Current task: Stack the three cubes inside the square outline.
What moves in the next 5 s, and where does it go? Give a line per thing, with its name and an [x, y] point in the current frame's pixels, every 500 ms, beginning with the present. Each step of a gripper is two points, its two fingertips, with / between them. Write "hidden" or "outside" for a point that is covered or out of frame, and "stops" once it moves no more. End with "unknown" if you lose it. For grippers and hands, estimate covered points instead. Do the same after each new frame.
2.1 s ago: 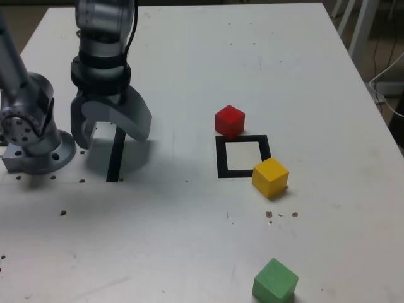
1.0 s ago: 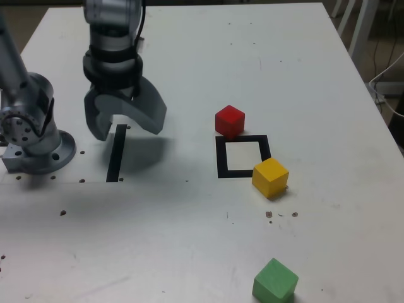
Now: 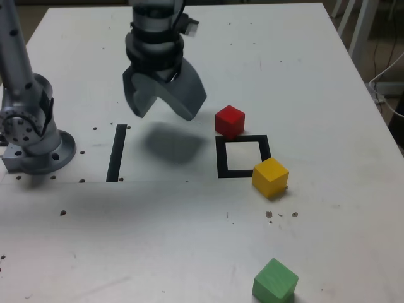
red cube: [230, 122] [230, 122] [230, 122] [228, 122] [227, 121] [225, 121] [227, 123] [234, 127] [241, 135] [247, 144] [242, 146]
gripper: [196, 130]/[149, 110] [217, 126]/[176, 100] [233, 131]/[193, 104] [244, 142]/[208, 116] [231, 139]/[213, 126] [226, 136]/[213, 127] [227, 138]/[213, 130] [237, 143]/[220, 136] [256, 152]/[238, 148] [255, 158]/[237, 155] [252, 161]/[231, 157]

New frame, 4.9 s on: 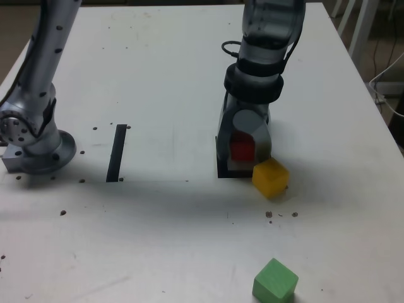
gripper: [250, 160]/[232, 156] [279, 165]/[227, 154] [278, 149]/[226, 139] [279, 148]/[227, 130] [268, 149]/[222, 119] [272, 163]/[228, 126] [277, 185]/[235, 144] [283, 202]/[241, 158] [288, 207]/[247, 164] [288, 211]/[249, 169] [282, 214]/[253, 183]

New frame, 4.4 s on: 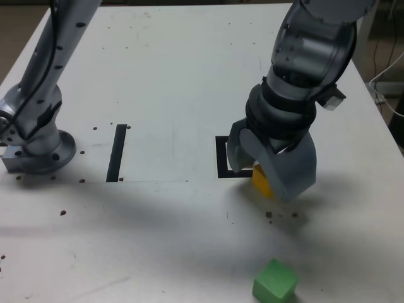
yellow cube: [270, 178] [271, 179] [273, 179] [274, 173] [274, 156] [259, 141] [245, 127] [240, 123] [242, 126] [242, 128] [243, 129]
gripper: [287, 210]/[248, 168] [285, 215]/[252, 180] [270, 199]/[257, 186] [269, 198]/[257, 185] [273, 178]/[260, 165] [254, 154]/[238, 144] [243, 146]/[225, 139] [246, 137]/[228, 132] [247, 144]/[230, 139] [255, 150]/[229, 143] [278, 156]/[225, 140]

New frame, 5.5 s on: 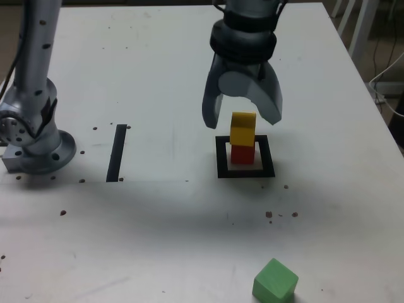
green cube: [275, 283] [275, 283] [275, 283] [275, 283] hidden hidden hidden hidden [264, 273] [266, 237] [258, 178]
gripper: [274, 135]/[217, 121] [278, 150]/[217, 131] [280, 183]/[219, 152] [299, 251]/[234, 205] [304, 302]/[239, 248] outside/[245, 281] outside/[252, 289] [269, 302]/[251, 287] [267, 301]/[249, 286] [267, 265]/[249, 250] [263, 195]/[244, 185]

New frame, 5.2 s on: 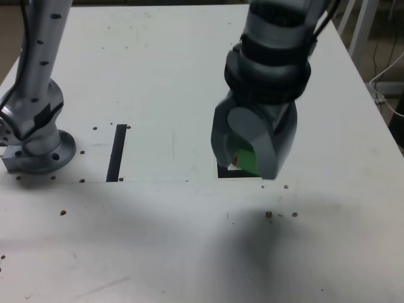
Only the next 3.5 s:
green cube: [251, 154] [242, 117] [239, 98] [239, 100] [243, 109] [246, 110] stops
gripper: [259, 172]/[241, 163] [249, 129]/[231, 122] [247, 112]/[229, 108] [247, 115]/[229, 111] [253, 124]/[232, 118] [288, 130]/[229, 114] [278, 101]/[216, 89] [213, 96]/[154, 84]

